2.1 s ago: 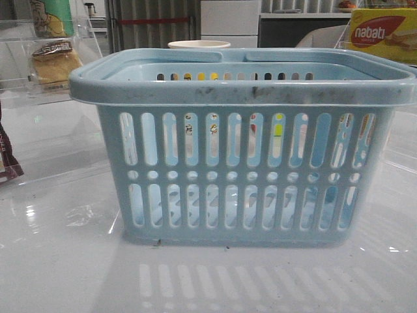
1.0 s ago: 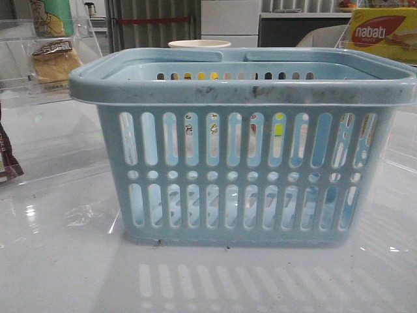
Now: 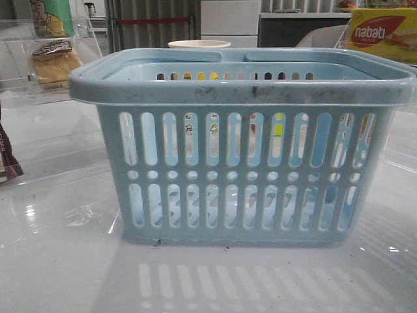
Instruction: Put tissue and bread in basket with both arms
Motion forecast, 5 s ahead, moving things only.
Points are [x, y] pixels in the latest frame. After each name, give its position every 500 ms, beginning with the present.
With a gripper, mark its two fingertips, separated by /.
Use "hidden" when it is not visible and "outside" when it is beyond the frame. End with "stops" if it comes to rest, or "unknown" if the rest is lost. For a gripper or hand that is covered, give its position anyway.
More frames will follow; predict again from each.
black tissue pack: hidden hidden hidden hidden hidden hidden hidden hidden [254, 86] [300, 208] [299, 209]

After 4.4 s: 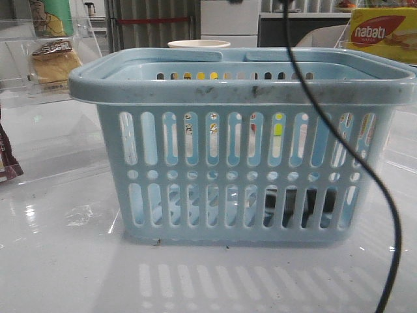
packaged bread: [56, 63] [56, 63] [56, 63] [56, 63] [56, 63] [56, 63] [56, 63] [60, 62] hidden hidden [208, 56]
left gripper: outside outside outside outside outside [60, 57]/[14, 57] [63, 69]/[24, 68] [55, 68]/[34, 67] outside outside [194, 63]/[175, 61]

